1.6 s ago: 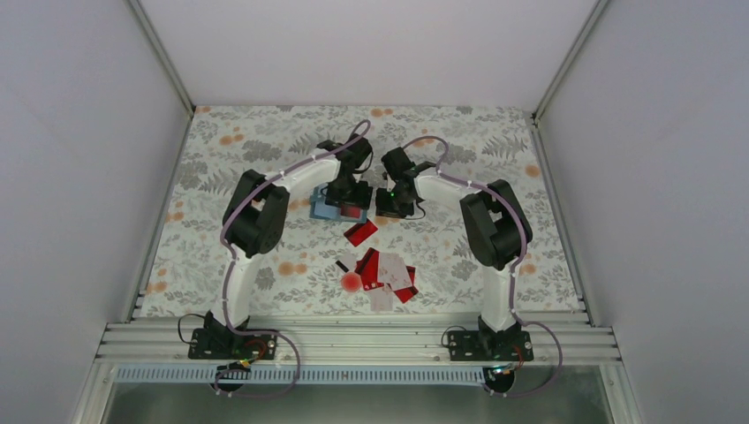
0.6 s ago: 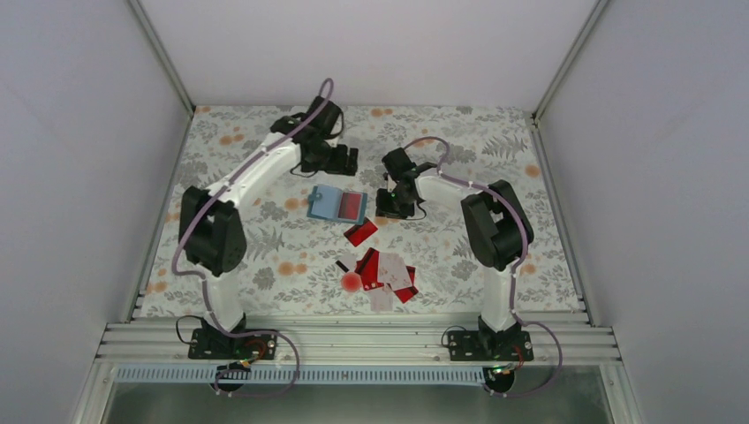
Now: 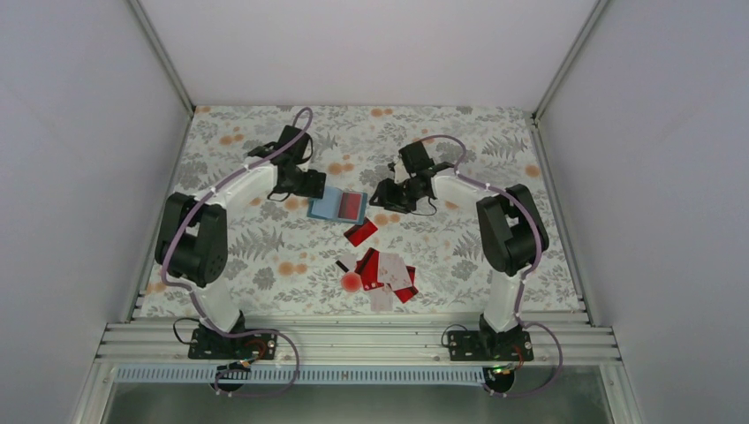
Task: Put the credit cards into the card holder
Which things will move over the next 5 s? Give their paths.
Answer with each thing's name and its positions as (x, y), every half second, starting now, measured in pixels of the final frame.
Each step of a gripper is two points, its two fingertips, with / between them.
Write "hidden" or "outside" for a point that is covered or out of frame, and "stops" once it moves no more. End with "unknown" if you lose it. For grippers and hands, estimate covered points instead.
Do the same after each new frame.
robot's left gripper: (293, 187)/(322, 191) (304, 189)/(328, 195) (309, 189)/(328, 192) (324, 201)/(343, 206) (342, 227)/(369, 237) (379, 255)/(411, 263) (381, 262)/(412, 265) (366, 270)/(394, 273) (375, 262)/(406, 267) (374, 268)/(397, 271) (376, 268)/(392, 270)
robot's right gripper: (371, 202)/(385, 206) (370, 203)/(384, 208) (371, 206)/(384, 211) (387, 214)/(404, 218) (408, 216)/(439, 223) (435, 208)/(472, 220) (439, 218)/(476, 228) (440, 190)/(476, 203) stops

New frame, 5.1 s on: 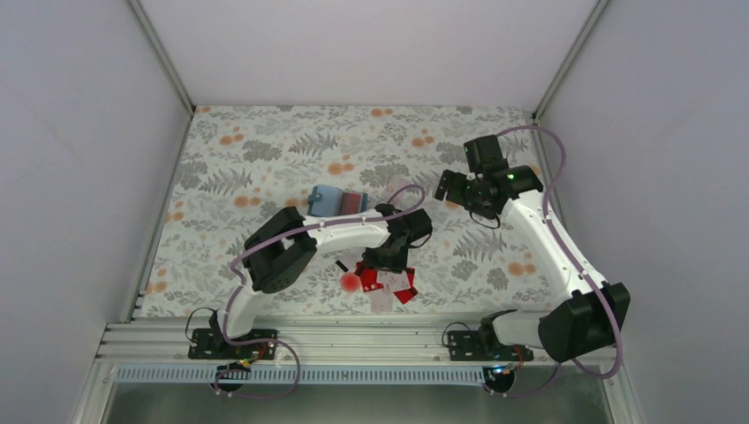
robot's left gripper: (378, 269)/(392, 271) (384, 269)/(385, 269) (365, 256)/(392, 263) (358, 257)/(386, 273) (354, 259)/(381, 275) (355, 263)/(379, 277) (357, 263)/(373, 273) (358, 259)/(372, 268) (364, 248)/(389, 270) (366, 252)/(387, 272) (365, 253)/(381, 268)
robot's right gripper: (440, 190)/(476, 203) (421, 225)/(451, 235) (408, 264)/(430, 275) (410, 250)/(433, 261) (412, 249)/(436, 261) (412, 249)/(436, 261) (411, 247)/(436, 260) (411, 242)/(436, 253) stops

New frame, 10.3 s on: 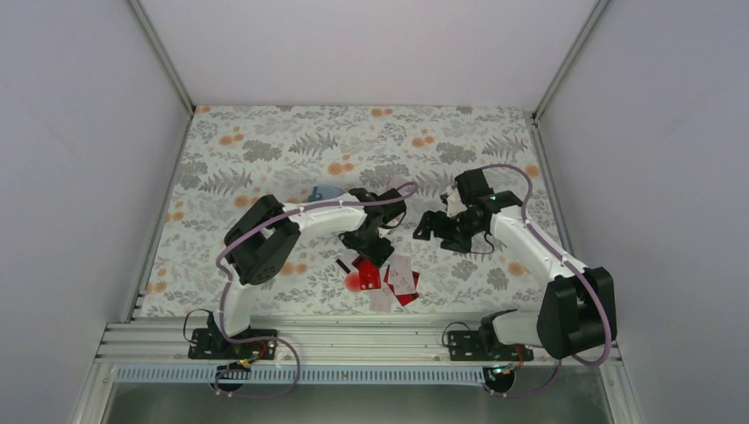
red card with black stripe: (367, 259) (367, 259) (367, 259) (367, 259) (369, 257) (371, 255) (381, 244) (390, 228) (395, 225) stops
robot's left gripper: (359, 250)/(381, 265) (359, 250)/(380, 267) (362, 252)/(380, 267) (364, 253)/(380, 266) (366, 252)/(381, 264) (369, 248)/(384, 260) (377, 235)/(393, 246) (388, 218)/(405, 227) (392, 214)/(410, 223) stops
robot's right gripper: (414, 236)/(441, 245) (414, 237)/(441, 246) (414, 237)/(441, 246) (414, 237)/(441, 246) (414, 237)/(441, 246) (419, 225)/(447, 234) (425, 214)/(451, 224) (421, 204)/(439, 214) (414, 206)/(426, 215) (411, 210)/(417, 215) (411, 212)/(412, 213)

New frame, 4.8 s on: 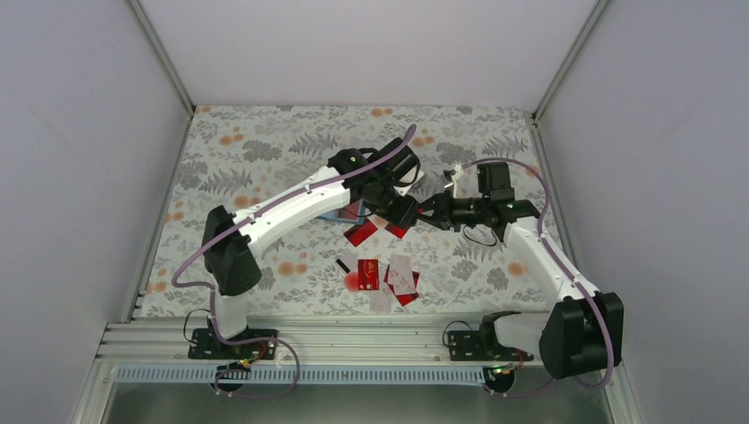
red card with black stripe: (399, 224) (400, 223) (397, 218) (392, 201) (384, 186) (382, 179) (380, 176) (346, 182) (306, 194) (284, 205) (274, 210)
robot's left gripper: (396, 213)/(414, 222) (395, 209)/(417, 221) (387, 197)/(417, 213) (356, 162)/(376, 171) (363, 171)/(365, 176) (374, 180)/(374, 183) (378, 179)/(378, 179) (349, 170)/(349, 170) (288, 187)/(288, 187) (271, 206)/(272, 206) (272, 210)/(272, 210)
robot's right gripper: (411, 212)/(413, 214) (411, 210)/(412, 211) (411, 209)/(411, 210) (404, 192)/(404, 192) (395, 177)/(395, 177) (393, 170)/(393, 170) (391, 169)/(391, 169) (378, 165)/(389, 172) (327, 195)/(355, 197) (320, 196)/(348, 194) (313, 211)/(341, 205)

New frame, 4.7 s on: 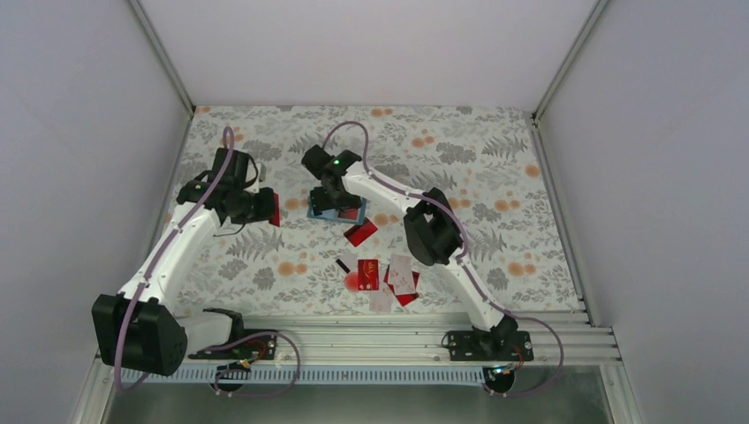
blue card holder: (337, 204) (337, 204) (337, 204) (339, 204) (342, 205) (344, 203) (344, 203) (344, 203) (346, 202) (349, 200) (352, 197)
robot's right gripper: (320, 210)/(348, 205) (314, 210)/(342, 204) (315, 212)/(343, 206) (322, 211)/(349, 204) (331, 210)/(358, 203) (343, 204)/(370, 198) (319, 200)/(348, 194) (320, 213)/(347, 205) (325, 213)/(352, 204) (330, 208)/(357, 199) (336, 206)/(363, 196)

